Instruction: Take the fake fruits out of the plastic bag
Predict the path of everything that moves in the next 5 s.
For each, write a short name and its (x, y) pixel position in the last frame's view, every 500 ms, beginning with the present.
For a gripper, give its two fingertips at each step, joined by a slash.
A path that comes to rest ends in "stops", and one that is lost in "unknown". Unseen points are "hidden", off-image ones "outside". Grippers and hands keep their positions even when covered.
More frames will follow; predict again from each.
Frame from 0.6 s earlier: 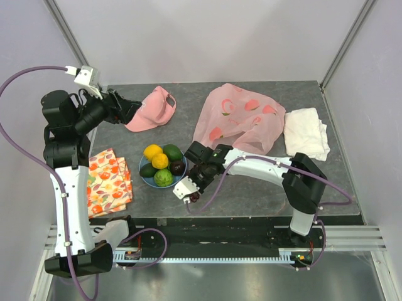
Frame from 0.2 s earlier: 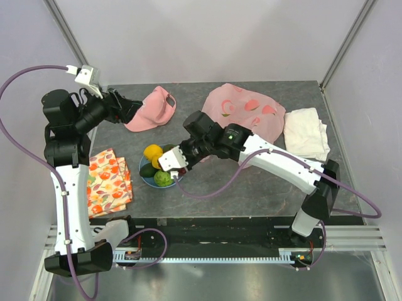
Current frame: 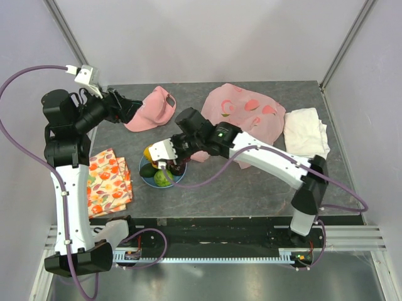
dark red grape bunch: (177, 159) (169, 157) (162, 157) (155, 169) (149, 186) (148, 206) (151, 213) (150, 214) (145, 211) (145, 184) (147, 158)
robot's left gripper: (125, 96)/(141, 101) (125, 97)/(141, 101) (125, 97)/(141, 101) (126, 97)/(141, 101) (128, 98)/(142, 101) (125, 89)/(140, 92) (121, 86)/(137, 90) (121, 94)/(137, 98) (121, 93)/(137, 96) (113, 78)/(130, 82) (112, 81)/(130, 84)
robot's right gripper: (170, 149)/(170, 149) (160, 148)/(160, 148) (154, 151)/(154, 151) (151, 155)/(150, 152) (152, 164)/(149, 152) (147, 175)/(143, 159) (154, 215)/(149, 202) (147, 218)/(145, 205) (146, 213)/(146, 213) (141, 176)/(141, 176) (152, 146)/(152, 146)

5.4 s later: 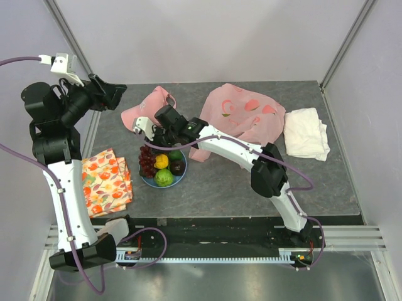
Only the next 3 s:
dark red grape bunch: (148, 159) (147, 159) (146, 157) (151, 153) (152, 152) (152, 151) (154, 149)
robot's left gripper: (107, 83)/(125, 85) (108, 85)/(125, 86) (108, 85)/(124, 86) (109, 85)/(125, 85) (109, 84)/(125, 85) (111, 85)/(126, 85) (112, 93)/(129, 92)
robot's right gripper: (153, 152)/(153, 152) (153, 151)/(153, 151) (154, 149)/(154, 149) (157, 147)/(157, 147) (159, 152)/(160, 148) (158, 156)/(163, 142) (194, 125)/(209, 109)

